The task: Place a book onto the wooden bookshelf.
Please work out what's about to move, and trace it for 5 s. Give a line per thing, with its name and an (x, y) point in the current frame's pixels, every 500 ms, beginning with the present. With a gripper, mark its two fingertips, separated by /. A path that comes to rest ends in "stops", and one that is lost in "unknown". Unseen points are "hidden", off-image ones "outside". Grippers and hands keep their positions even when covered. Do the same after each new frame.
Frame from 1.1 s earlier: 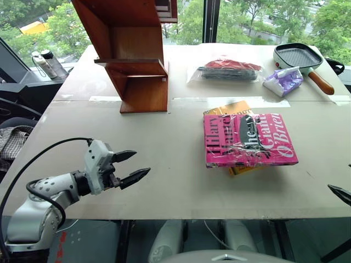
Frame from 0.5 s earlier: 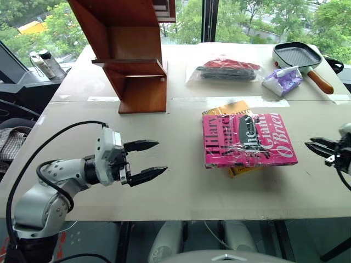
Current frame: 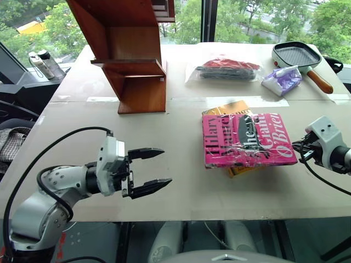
pink hardcover book: (248, 139) (239, 140) (230, 141) (231, 139) (233, 137) (235, 135) (220, 125) (207, 56) (168, 16) (150, 30) (147, 42)
left gripper: (165, 151)/(172, 179) (172, 163)/(181, 180) (182, 174)/(191, 178) (199, 166)/(202, 163) (209, 153)/(212, 148) (219, 140)/(222, 133) (205, 135)/(206, 129) (188, 66)/(194, 72) (152, 2)/(156, 10) (137, 16)/(143, 20) (136, 29)/(145, 28)
right gripper: (291, 143)/(288, 145) (284, 144)/(281, 147) (282, 145)/(279, 150) (292, 148)/(282, 165) (295, 152)/(283, 175) (298, 155)/(285, 186) (291, 148)/(276, 178) (284, 131)/(268, 158) (302, 96)/(281, 122) (298, 90)/(278, 116) (294, 85)/(276, 111)

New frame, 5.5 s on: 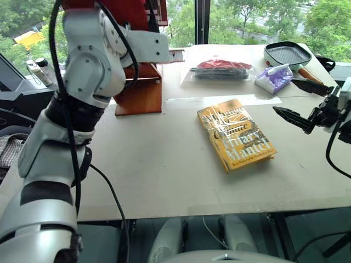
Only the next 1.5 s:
pink hardcover book: (144, 53) (152, 54) (146, 51) (136, 48)
left gripper: (134, 43)/(147, 36) (126, 34)/(145, 26) (110, 26)/(133, 19) (93, 24)/(118, 17)

